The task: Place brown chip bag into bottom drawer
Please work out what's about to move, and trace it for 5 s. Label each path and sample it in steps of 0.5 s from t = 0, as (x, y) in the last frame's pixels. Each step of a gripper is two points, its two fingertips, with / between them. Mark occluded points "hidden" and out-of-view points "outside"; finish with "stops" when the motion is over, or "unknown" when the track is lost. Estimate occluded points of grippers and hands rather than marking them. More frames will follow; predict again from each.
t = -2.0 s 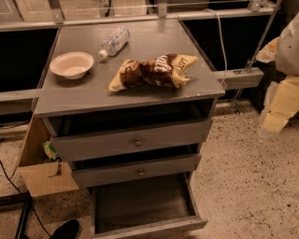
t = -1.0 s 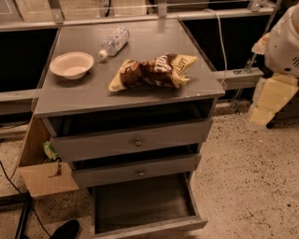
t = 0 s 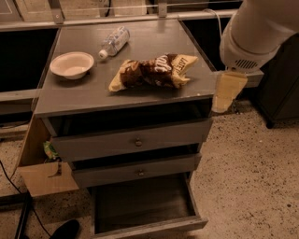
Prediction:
robot gripper: (218, 111)/(224, 46) (204, 105)/(208, 46) (192, 102)/(194, 46) (181, 99)/(182, 47) (176, 98)/(177, 48) (171, 98)/(172, 49) (168, 98)/(168, 51) (162, 96)/(162, 54) (157, 95)/(155, 56) (152, 92)/(150, 58) (149, 90)/(148, 62)

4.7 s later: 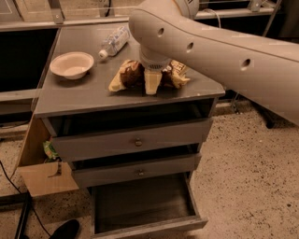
brown chip bag: (152, 73) (152, 73) (152, 73) (152, 73) (152, 73) (154, 72) (156, 71) (165, 70) (178, 75) (184, 88) (190, 100)
robot gripper: (150, 93)/(149, 59) (149, 88)/(148, 64) (149, 84)/(148, 67) (149, 81)/(149, 70) (150, 78)/(149, 72) (152, 75)/(151, 69) (153, 71)/(153, 65) (163, 70)/(163, 63) (177, 76)/(178, 69) (184, 89)/(185, 81) (192, 102)/(193, 93)

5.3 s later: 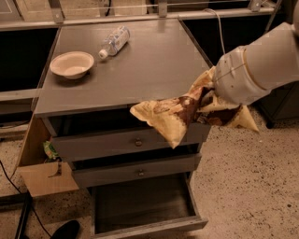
brown chip bag: (194, 108) (192, 137) (184, 160) (183, 161) (183, 161) (182, 165) (180, 170) (179, 178) (176, 184) stops
robot gripper: (197, 110)/(198, 102) (196, 137)/(197, 128) (191, 160)/(192, 151) (190, 161)/(190, 152) (189, 161)/(190, 152) (187, 166)/(188, 158) (185, 171)/(184, 164) (183, 179)/(181, 172) (180, 185)/(178, 179) (179, 186)/(177, 179) (177, 186)/(175, 180)

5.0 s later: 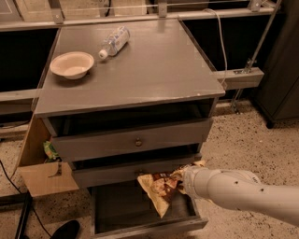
brown chip bag: (174, 184) (173, 188) (172, 192) (166, 197) (162, 198) (161, 198) (159, 198) (154, 199) (148, 198) (144, 197) (144, 196)
robot gripper: (177, 186)/(175, 180) (177, 189)/(175, 183) (175, 194)/(173, 188) (169, 199)/(167, 193) (165, 200)/(164, 194) (164, 200)/(162, 195) (163, 201)/(161, 195) (158, 201)/(156, 196) (152, 200)/(150, 195) (148, 199)/(146, 194) (147, 197)/(146, 192)

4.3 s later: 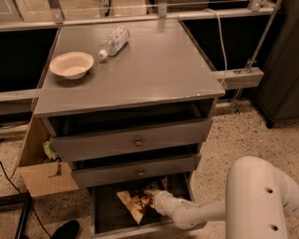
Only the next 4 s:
robot gripper: (149, 199)/(147, 194) (148, 197)/(146, 192) (147, 195)/(145, 190) (146, 194)/(144, 189) (146, 195)/(144, 190) (146, 195)/(144, 190) (146, 196)/(144, 190) (145, 197)/(145, 189) (145, 207)/(149, 183)

